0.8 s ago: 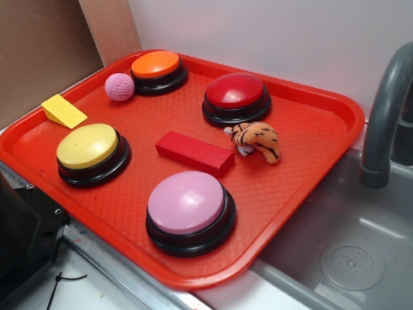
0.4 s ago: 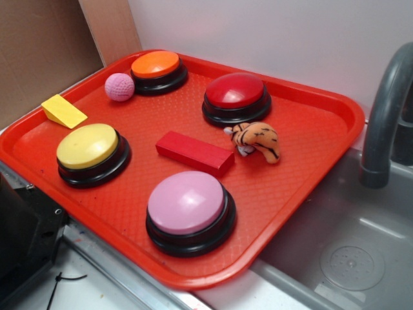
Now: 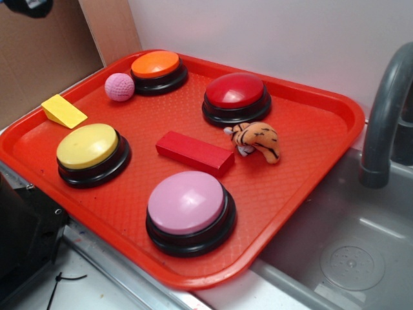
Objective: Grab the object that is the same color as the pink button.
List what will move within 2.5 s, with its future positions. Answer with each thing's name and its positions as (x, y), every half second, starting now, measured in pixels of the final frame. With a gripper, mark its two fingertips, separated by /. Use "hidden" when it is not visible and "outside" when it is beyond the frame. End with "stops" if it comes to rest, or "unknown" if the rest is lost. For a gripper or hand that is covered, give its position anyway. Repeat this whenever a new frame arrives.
robot's right gripper: outside/(47, 8) (44, 19)/(77, 32) (70, 41)/(101, 58) (100, 64)/(129, 80) (119, 84)/(144, 99) (125, 87)/(143, 97)

